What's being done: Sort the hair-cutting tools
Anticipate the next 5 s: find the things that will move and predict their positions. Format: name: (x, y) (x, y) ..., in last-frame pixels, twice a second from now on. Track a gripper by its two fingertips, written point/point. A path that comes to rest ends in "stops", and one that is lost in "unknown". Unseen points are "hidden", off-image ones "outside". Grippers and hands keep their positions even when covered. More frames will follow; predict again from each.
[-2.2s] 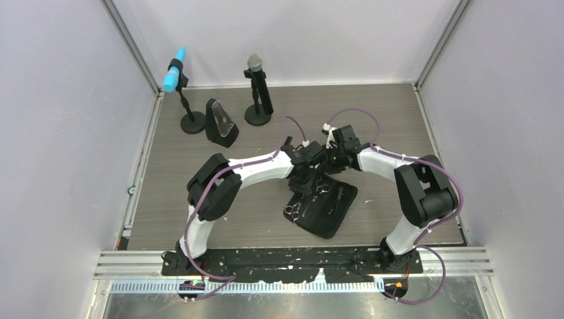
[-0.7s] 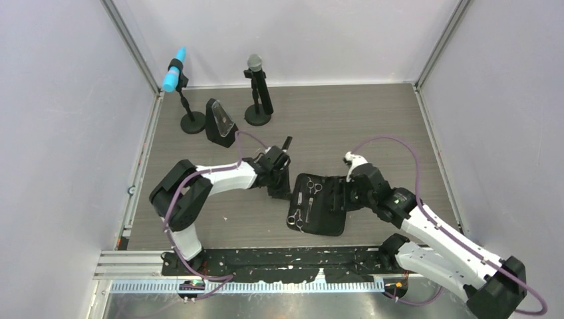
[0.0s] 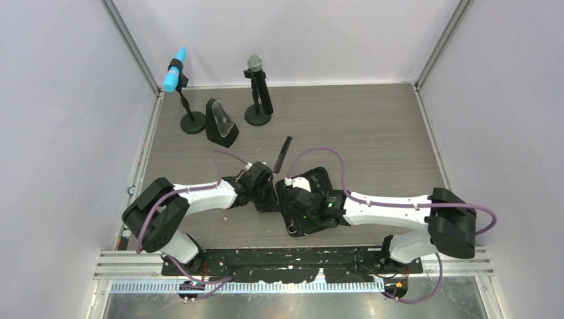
black comb: (283, 154) (283, 154) (283, 154) (283, 154) (283, 154) (283, 154) (283, 154) (283, 154) (283, 154) (281, 154) (265, 171)
robot's left gripper: (281, 209)/(281, 209) (281, 209)/(281, 209) (282, 210)/(282, 210) (285, 213)/(285, 213) (284, 213)/(284, 213) (283, 213)/(283, 213) (283, 213)/(283, 213) (265, 210)/(275, 208) (273, 159)/(284, 161) (274, 154)/(286, 157) (264, 175)/(267, 176)
robot's right gripper: (296, 229)/(303, 225) (292, 231)/(301, 227) (296, 227)/(299, 225) (298, 220)/(301, 218) (300, 219)/(303, 217) (301, 218)/(304, 216) (301, 217)/(307, 213) (308, 207)/(320, 199) (328, 187)/(346, 183) stops

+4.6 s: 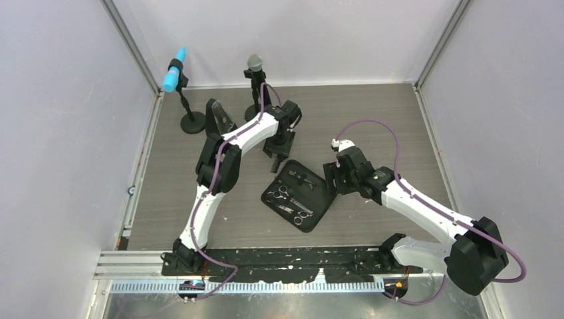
black comb: (281, 153) (261, 177) (251, 189) (244, 197) (241, 205) stops
robot's left gripper: (273, 157)/(283, 160) (256, 186)/(259, 186) (234, 203)/(248, 203) (237, 201)/(249, 201) (242, 207)/(245, 207) (239, 207)/(245, 207) (235, 206)/(247, 206) (240, 206)/(245, 206) (240, 205)/(244, 205) (235, 199)/(247, 199) (237, 199)/(248, 199)
robot's right gripper: (328, 188)/(345, 184) (328, 189)/(345, 185) (326, 192)/(343, 188) (325, 193)/(342, 189) (323, 194)/(340, 191) stops

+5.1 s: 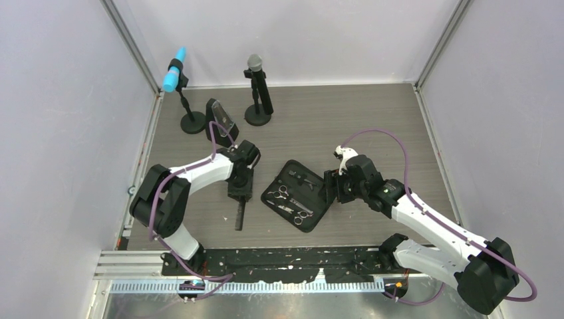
robot's left gripper: (240, 199)/(247, 199) (242, 200)/(245, 200) (239, 198)/(248, 197) (232, 207)/(245, 206) (237, 207)/(242, 207) (256, 199)/(257, 198) (242, 209)/(253, 207) (240, 222)/(253, 223) (240, 224)/(251, 224) (241, 226)/(251, 227) (242, 228)/(248, 228)
robot's right gripper: (321, 196)/(337, 192) (320, 196)/(336, 192) (319, 196)/(335, 192) (319, 196)/(334, 192) (318, 197)/(334, 193) (318, 197)/(333, 193) (313, 201)/(328, 196) (304, 206)/(318, 199) stops

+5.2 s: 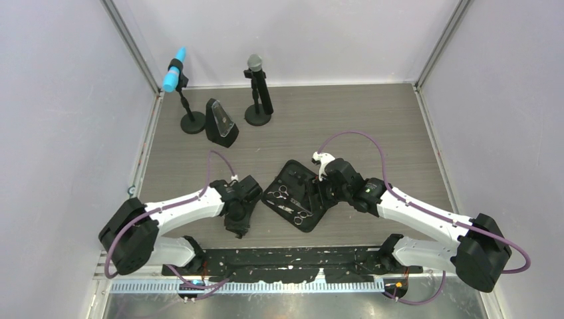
robot's left gripper: (239, 232)/(244, 232) (238, 225)/(246, 225) (242, 206)/(256, 208) (247, 202)/(257, 204) (245, 202)/(250, 202) (243, 198)/(251, 198) (231, 221)/(245, 220) (242, 225)/(251, 224) (254, 230)/(266, 228) (200, 196)/(224, 187) (161, 188)/(191, 180)
robot's right gripper: (303, 205)/(318, 199) (303, 205)/(318, 199) (303, 206)/(318, 199) (303, 206)/(318, 199) (303, 205)/(317, 199) (296, 206)/(310, 199) (285, 214)/(299, 205) (279, 220)/(293, 210) (276, 225)/(290, 214) (257, 218)/(273, 208) (250, 218)/(263, 211)

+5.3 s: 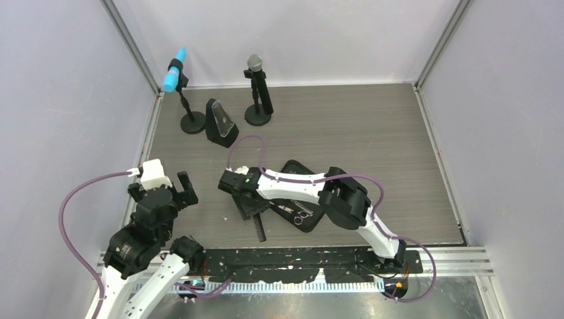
black comb: (256, 219) (260, 220) (265, 222) stops
robot's right gripper: (250, 217)/(262, 210) (254, 215)/(259, 212) (266, 215)/(267, 214) (271, 221)/(278, 216) (273, 241)/(284, 233) (266, 235)/(277, 227) stops

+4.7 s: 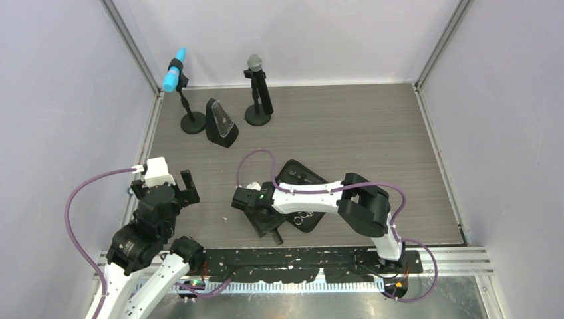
black comb: (268, 223) (268, 223) (268, 223) (278, 222) (285, 220) (286, 219) (287, 217) (288, 217) (285, 219) (284, 222) (282, 223)
robot's right gripper: (266, 234)/(277, 226) (266, 234)/(277, 227) (268, 233)/(278, 227) (272, 230)/(275, 228) (279, 226)/(280, 225) (281, 226)/(289, 219) (282, 222)/(292, 214) (283, 219)/(293, 211) (283, 221)/(288, 216) (278, 224)/(285, 218) (278, 225)/(285, 219)

